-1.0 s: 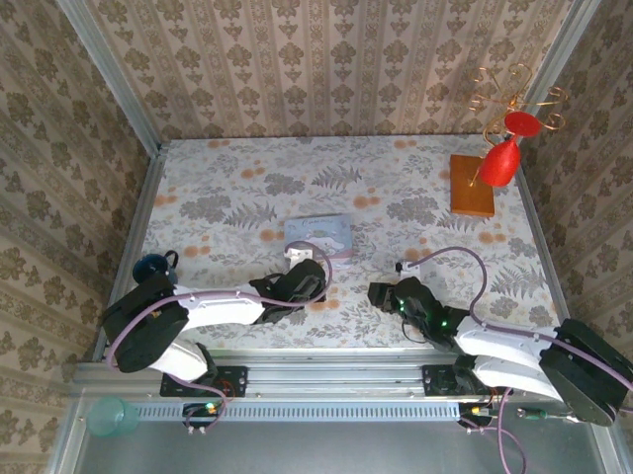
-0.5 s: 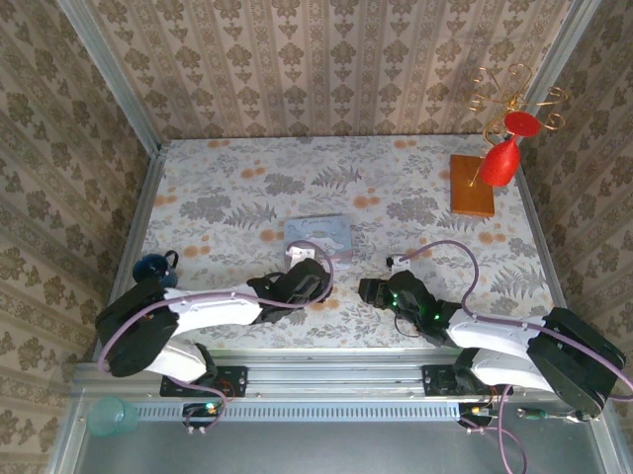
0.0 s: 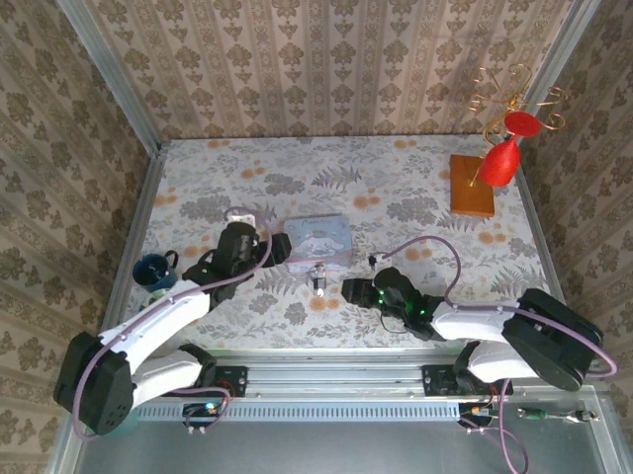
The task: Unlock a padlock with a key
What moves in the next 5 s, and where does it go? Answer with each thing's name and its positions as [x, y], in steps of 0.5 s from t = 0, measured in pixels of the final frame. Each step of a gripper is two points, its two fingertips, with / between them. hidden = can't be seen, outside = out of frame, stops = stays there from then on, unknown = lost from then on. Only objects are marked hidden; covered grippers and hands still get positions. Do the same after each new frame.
light blue tin box: [318, 243] [318, 243] [318, 243] [319, 243] [322, 242] [324, 242] [329, 241] [332, 242] [332, 242] [331, 240] [328, 237]
small black padlock: [319, 281] [319, 281] [319, 281] [319, 281] [324, 280] [330, 278] [337, 273] [346, 268] [354, 265] [366, 270] [375, 282]
robot's left gripper: [257, 241]/[284, 235] [267, 249]/[292, 244] [270, 249]/[293, 244] [277, 248]/[299, 244] [278, 247]/[299, 243] [282, 247]/[302, 243] [290, 251]/[311, 246] [299, 257]/[318, 251] [299, 258]/[319, 252] [295, 254]/[316, 249] [288, 241]/[312, 238]
robot's right gripper: [345, 281]/[360, 280] [324, 278]/[340, 277] [320, 277]/[335, 277] [317, 278]/[330, 277] [321, 279]/[324, 279] [331, 277]/[333, 277] [338, 275]/[340, 275] [347, 269]/[348, 270] [357, 260]/[359, 261] [369, 264]/[371, 265] [380, 285]/[382, 285]

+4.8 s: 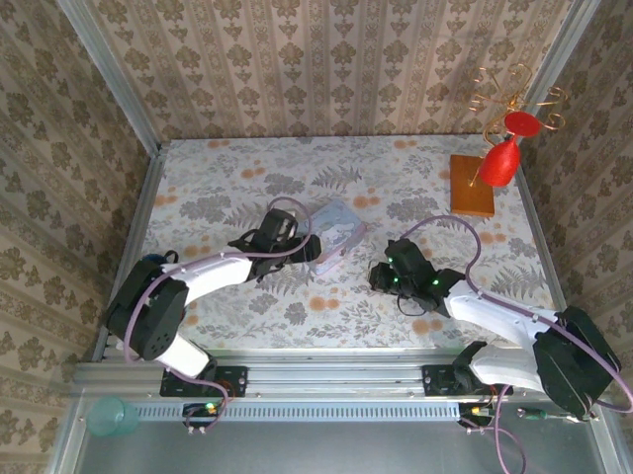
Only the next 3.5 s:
small black padlock: [374, 277] [377, 288] [379, 298] stops
robot's left gripper: [293, 245]/[315, 241] [269, 251]/[297, 250] [244, 263]/[273, 259] [236, 263]/[266, 257] [205, 238]/[243, 231] [192, 244]/[232, 243] [187, 242]/[224, 241] [185, 224]/[220, 220]
robot's right gripper: [375, 274]/[377, 274] [383, 289]/[385, 289] [380, 296]/[384, 296] [382, 297]/[392, 297] [393, 254]/[415, 253] [410, 241]/[450, 236] [417, 244]/[455, 237] [417, 233]/[453, 227]

